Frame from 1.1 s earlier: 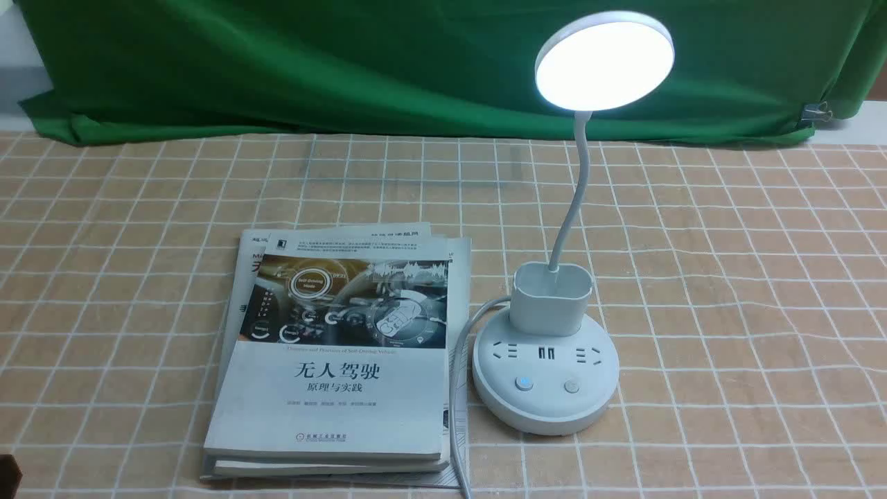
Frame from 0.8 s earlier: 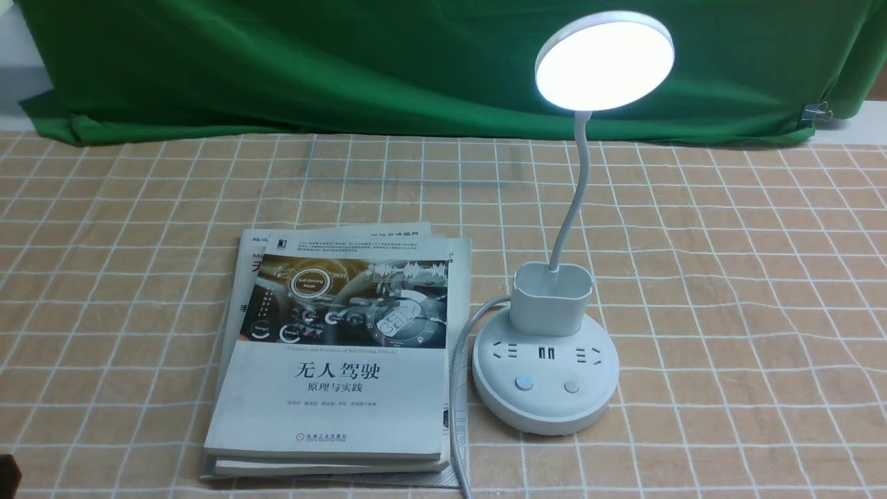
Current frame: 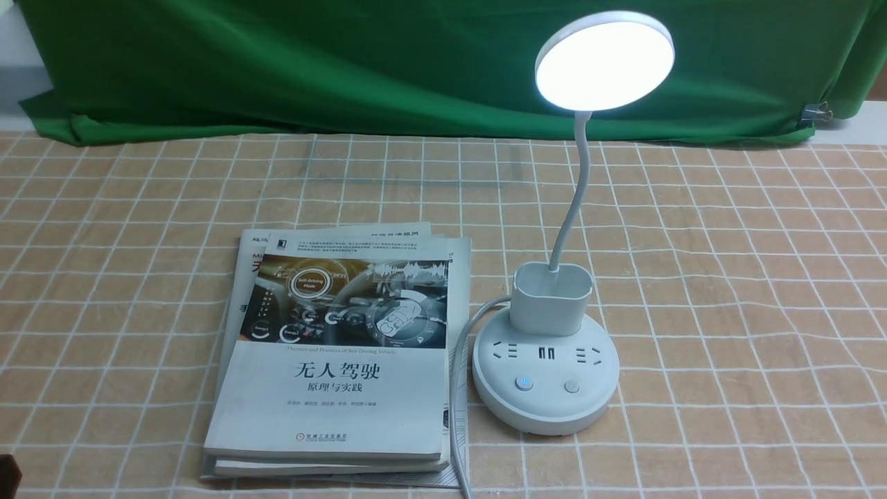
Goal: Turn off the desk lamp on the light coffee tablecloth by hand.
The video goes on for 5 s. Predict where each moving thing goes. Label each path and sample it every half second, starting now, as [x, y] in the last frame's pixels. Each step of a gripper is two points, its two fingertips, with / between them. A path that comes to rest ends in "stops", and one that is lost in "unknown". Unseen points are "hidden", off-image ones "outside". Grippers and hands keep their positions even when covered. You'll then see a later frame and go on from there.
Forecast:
robot's right gripper: outside outside outside [822, 392]/[828, 392] [645, 392]/[650, 390] [630, 373]/[634, 371] [603, 362]/[607, 360] [575, 369]/[579, 368] [564, 375]/[567, 373] [574, 350]/[578, 348] [570, 380]/[573, 378]

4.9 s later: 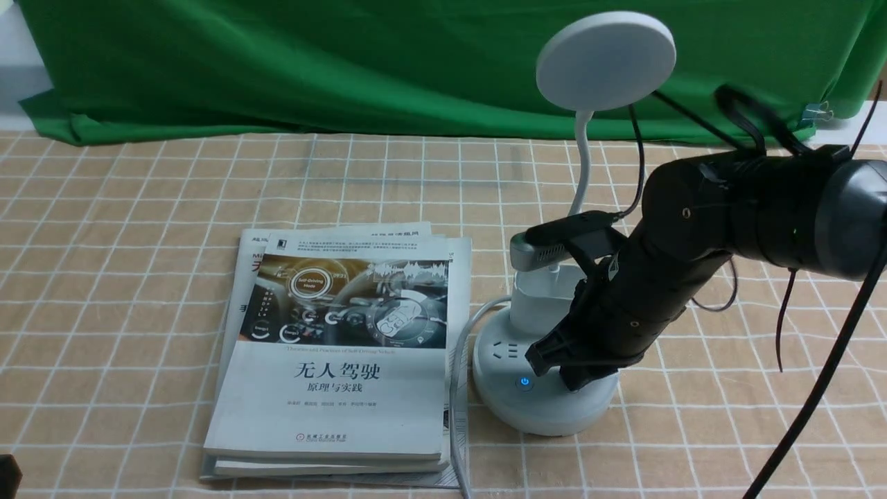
robot's right gripper: [570, 380]/[573, 378] [571, 368]/[574, 367] [568, 386]/[571, 384] [572, 357]/[575, 355] [634, 385]/[638, 382] [710, 386]/[717, 382] [801, 335]/[804, 333] outside outside stops

